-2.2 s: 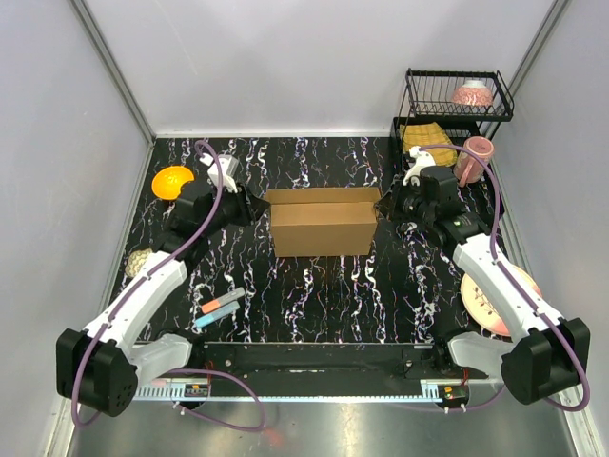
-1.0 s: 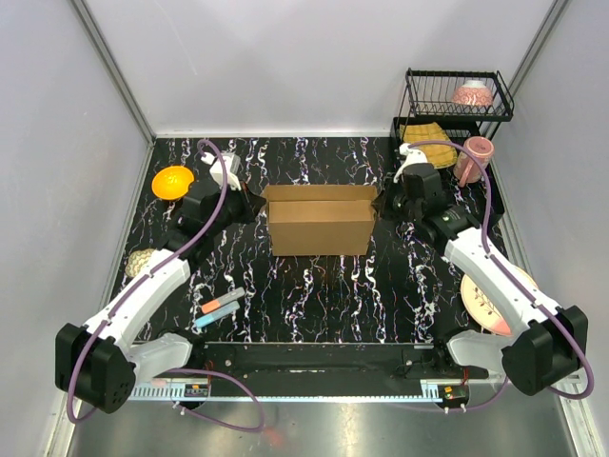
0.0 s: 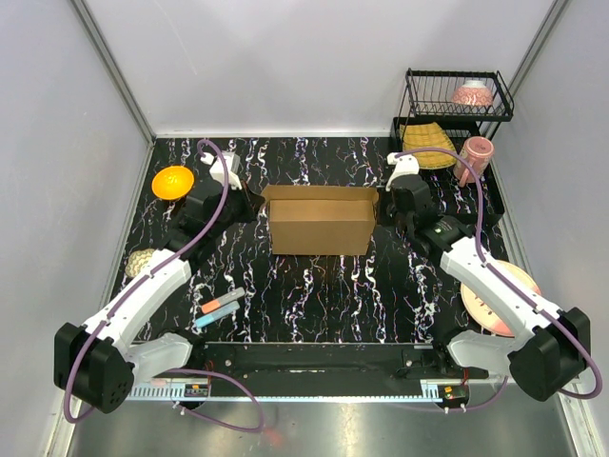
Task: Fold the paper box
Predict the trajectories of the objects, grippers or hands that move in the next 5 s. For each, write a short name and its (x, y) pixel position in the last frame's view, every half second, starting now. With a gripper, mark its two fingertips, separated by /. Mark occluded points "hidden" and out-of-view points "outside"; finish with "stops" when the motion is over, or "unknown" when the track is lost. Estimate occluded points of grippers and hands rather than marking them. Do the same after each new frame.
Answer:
robot's left gripper: (262, 197)/(262, 197) (265, 198)/(265, 198) (265, 200)/(265, 200) (267, 197)/(267, 197) (270, 196)/(270, 196) (269, 199)/(269, 199) (265, 203)/(265, 203) (262, 205)/(262, 205) stops
robot's right gripper: (377, 205)/(377, 205) (377, 208)/(377, 208) (375, 209)/(375, 209) (376, 210)/(376, 210) (375, 211)/(375, 211) (373, 212)/(373, 212) (371, 212)/(371, 212) (371, 212)/(371, 212) (368, 213)/(374, 212) (367, 219)/(381, 218) (367, 215)/(380, 214)

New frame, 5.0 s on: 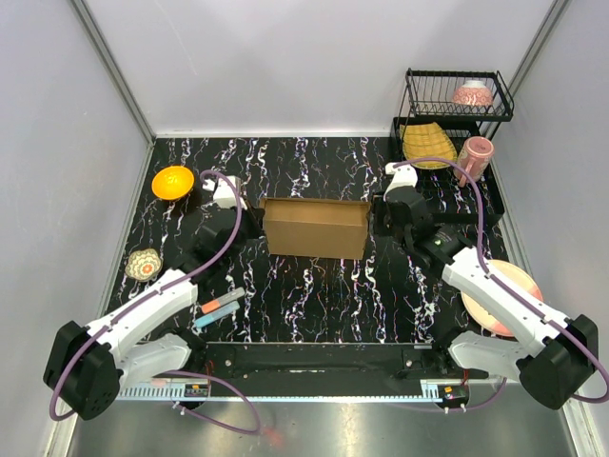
robot's left gripper: (261, 210)/(261, 210) (262, 210)/(262, 210) (263, 209)/(263, 209) (263, 209)/(263, 209) (248, 218)/(262, 217) (252, 206)/(265, 206) (259, 205)/(265, 205) (265, 203)/(265, 203) (265, 209)/(265, 209) (264, 210)/(264, 210) (260, 209)/(260, 209)
robot's right gripper: (367, 214)/(380, 213) (368, 206)/(373, 206) (370, 209)/(370, 209) (370, 215)/(370, 215) (371, 214)/(371, 214) (372, 215)/(372, 215) (372, 215)/(372, 215) (372, 215)/(372, 215) (371, 215)/(371, 215) (370, 215)/(372, 215) (370, 225)/(387, 225)

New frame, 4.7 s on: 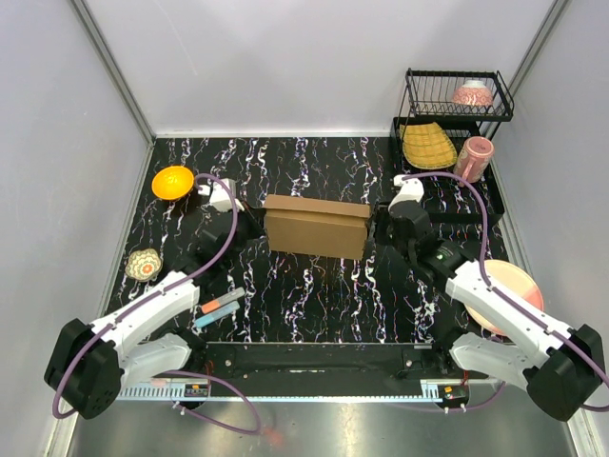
robot's left gripper: (262, 210)/(262, 210) (257, 209)/(257, 209) (258, 208)/(260, 208) (256, 210)/(265, 208) (235, 221)/(252, 217) (236, 200)/(243, 198) (267, 205)/(267, 205) (269, 203)/(269, 203) (269, 203)/(269, 203) (254, 196)/(254, 196) (261, 211)/(261, 211)
robot's right gripper: (368, 221)/(382, 221) (379, 213)/(393, 212) (364, 200)/(364, 200) (358, 209)/(358, 209) (356, 207)/(356, 207) (356, 207)/(356, 207) (356, 207)/(356, 207) (360, 207)/(360, 207) (361, 216)/(361, 216) stops

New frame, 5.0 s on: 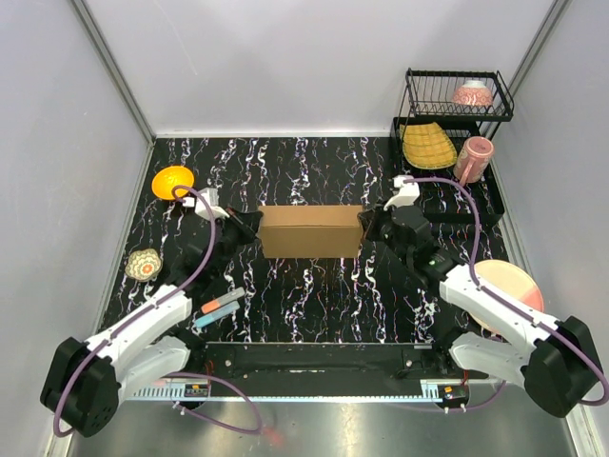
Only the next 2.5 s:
brown cardboard box: (310, 231) (315, 270) (317, 288) (317, 280) (319, 267) (322, 262)
robot's left gripper: (260, 213)/(260, 213) (239, 247)/(248, 244) (246, 258)/(262, 252) (259, 285)/(275, 279) (254, 250)/(271, 242) unknown
robot's right gripper: (359, 215)/(359, 215) (371, 253)/(372, 253) (358, 261)/(380, 263) (348, 281)/(368, 284) (352, 247)/(371, 254) unknown

